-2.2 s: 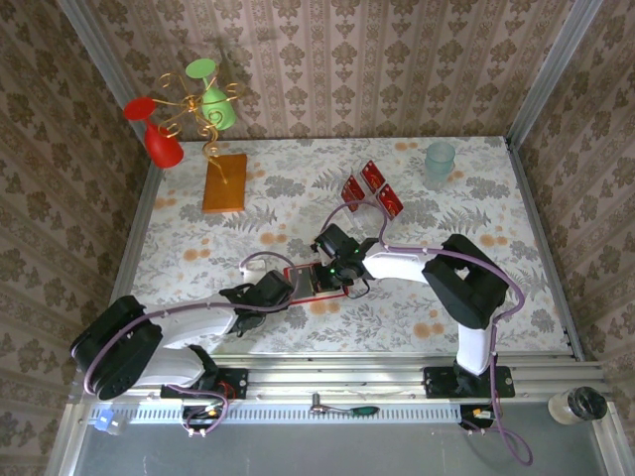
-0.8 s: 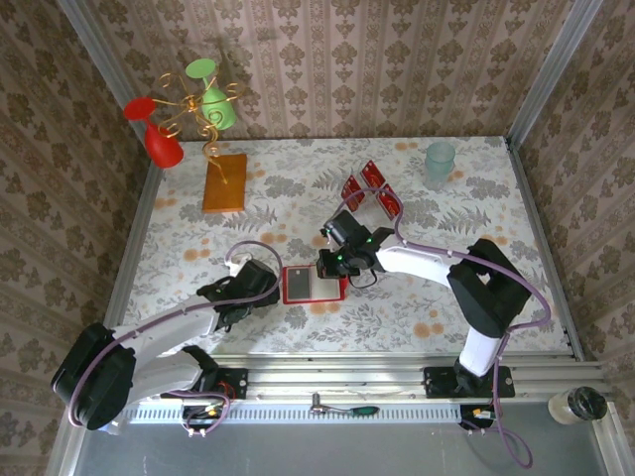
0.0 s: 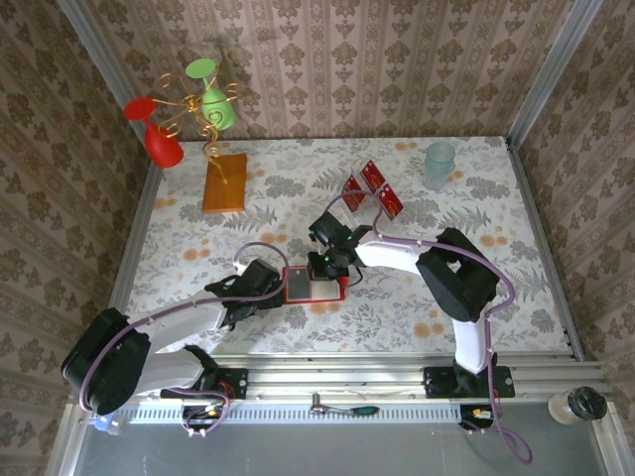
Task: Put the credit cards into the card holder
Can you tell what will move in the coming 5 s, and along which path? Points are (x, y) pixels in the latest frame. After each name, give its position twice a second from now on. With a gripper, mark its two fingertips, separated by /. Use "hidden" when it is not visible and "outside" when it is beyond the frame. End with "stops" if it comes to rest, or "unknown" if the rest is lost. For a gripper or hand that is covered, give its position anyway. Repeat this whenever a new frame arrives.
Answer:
red card holder: (314, 284) (314, 284) (314, 284) (314, 284) (314, 284) (322, 282) (327, 282) stops
black credit card: (299, 284) (299, 284) (299, 284) (299, 284) (299, 284) (307, 282) (313, 282) stops
robot's left gripper: (240, 293)/(274, 289) (243, 290)/(277, 287) (247, 282)/(281, 279) (258, 268)/(292, 266) (265, 262)/(299, 261) (277, 263)/(309, 262) (294, 261)/(326, 262) (283, 262)/(314, 258) (289, 264)/(319, 259) (297, 267)/(326, 261) (296, 266)/(325, 261)
robot's right gripper: (312, 276)/(313, 276) (309, 279)/(310, 279) (309, 260)/(317, 260) (332, 265)/(348, 265) (341, 277)/(351, 277) (364, 278)/(364, 278) (362, 269)/(369, 270) (350, 287)/(355, 287) (347, 289)/(350, 289) stops

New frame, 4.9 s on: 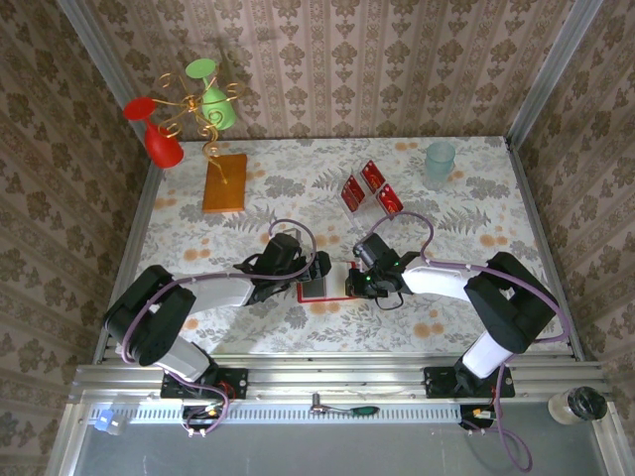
red card holder: (327, 282) (327, 282) (327, 282) (327, 281) (329, 279) (335, 278) (341, 279) stops
robot's left gripper: (296, 266)/(325, 260) (295, 268)/(324, 262) (294, 268)/(324, 263) (297, 268)/(327, 262) (308, 259)/(335, 253) (321, 258)/(347, 253) (330, 261)/(356, 257) (348, 274)/(376, 273) (347, 273)/(375, 272) (335, 244)/(362, 238) (272, 237)/(298, 224)
robot's right gripper: (348, 290)/(351, 291) (348, 286)/(349, 286) (345, 286)/(346, 286) (346, 287)/(347, 287) (345, 287)/(346, 287) (348, 285)/(348, 285) (380, 255)/(380, 255) (394, 266)/(396, 267) (394, 266)/(396, 266) (363, 266)/(366, 266) (309, 262)/(310, 262)

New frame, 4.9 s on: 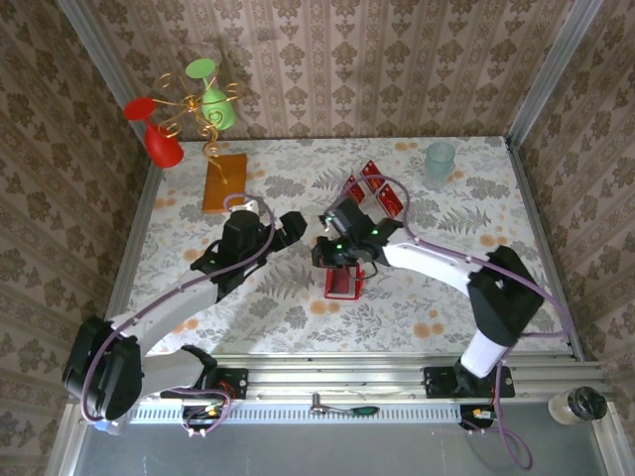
robot's left gripper: (277, 232)/(302, 219) (274, 256)/(302, 246) (295, 266)/(326, 266) (300, 271)/(331, 274) (302, 271)/(334, 275) (302, 272)/(335, 278) stops
robot's right gripper: (315, 261)/(316, 261) (334, 273)/(334, 273) (346, 280)/(346, 280) (350, 284)/(350, 284) (350, 283)/(350, 283) (361, 251)/(387, 256) (381, 243)/(413, 252) (364, 266)/(382, 269) (362, 276)/(374, 278) (363, 272)/(368, 272) (362, 272)/(363, 272)

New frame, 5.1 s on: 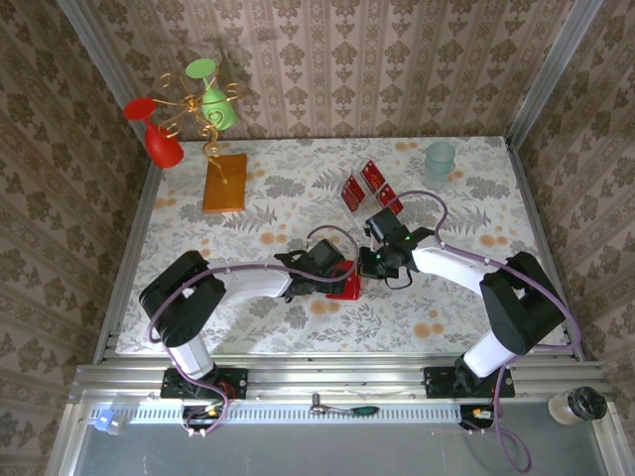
robot's left gripper: (304, 273)/(337, 279) (303, 273)/(336, 279) (302, 274)/(335, 279) (297, 279)/(330, 285) (298, 280)/(331, 286) (298, 281)/(331, 286) (298, 281)/(332, 286) (298, 281)/(331, 286) (299, 282)/(332, 286) (298, 281)/(332, 286) (288, 258)/(323, 261)
robot's right gripper: (360, 272)/(360, 272) (350, 271)/(350, 271) (348, 274)/(348, 274) (347, 274)/(347, 274) (346, 275)/(347, 275) (346, 277)/(347, 277) (347, 279)/(347, 279) (345, 278)/(346, 278) (346, 277)/(352, 277) (354, 266)/(366, 268) (380, 268)/(408, 276)

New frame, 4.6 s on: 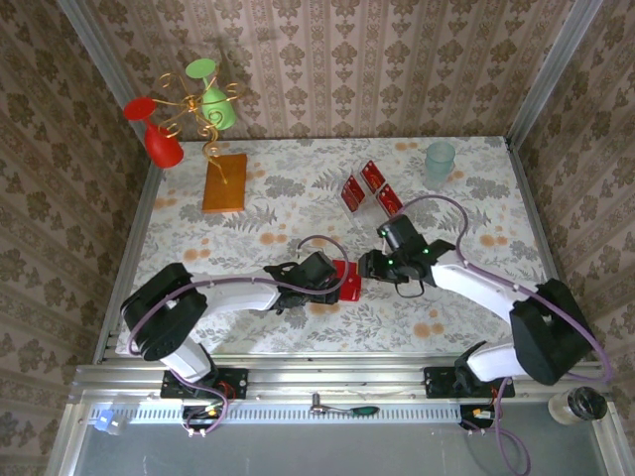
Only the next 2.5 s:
robot's left gripper: (298, 282)/(331, 286) (278, 249)/(314, 251) (202, 238)/(241, 234) (176, 241)/(213, 237) (189, 232)/(224, 232) (188, 224)/(222, 223)
robot's right gripper: (361, 269)/(376, 272) (382, 266)/(412, 275) (406, 252)/(440, 260) (443, 225)/(480, 235) (439, 221)/(475, 227) (425, 215)/(458, 216)

